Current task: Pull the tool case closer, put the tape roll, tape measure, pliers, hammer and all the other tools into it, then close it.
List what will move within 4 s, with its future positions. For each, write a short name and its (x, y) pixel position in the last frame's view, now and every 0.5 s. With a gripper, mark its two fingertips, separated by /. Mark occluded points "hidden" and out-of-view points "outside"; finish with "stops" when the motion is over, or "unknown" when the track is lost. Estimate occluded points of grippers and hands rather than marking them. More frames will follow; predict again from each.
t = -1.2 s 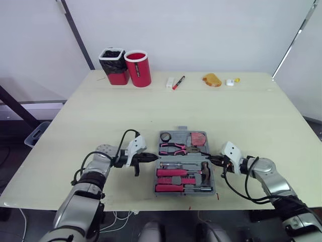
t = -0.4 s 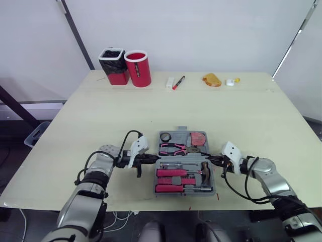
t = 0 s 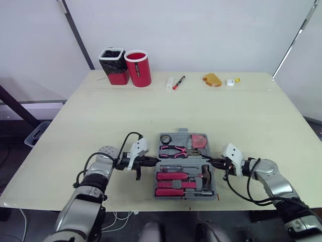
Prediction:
gray tool case: (185, 166) (186, 170) (185, 171) (184, 172) (183, 173) (182, 173) stops
left gripper: (162, 160)/(160, 162) (161, 164)/(159, 165) (161, 165)/(159, 167) (160, 166)/(159, 167) (161, 169)/(159, 170) (167, 179)/(166, 181) (167, 182)/(166, 184) (168, 185)/(167, 187) (169, 188)/(168, 190)
right gripper: (206, 160)/(208, 162) (207, 164)/(208, 166) (207, 166)/(209, 168) (209, 166)/(209, 168) (216, 160)/(212, 166) (216, 146)/(208, 152) (207, 145)/(202, 149) (199, 144)/(195, 147) (193, 143)/(190, 145)

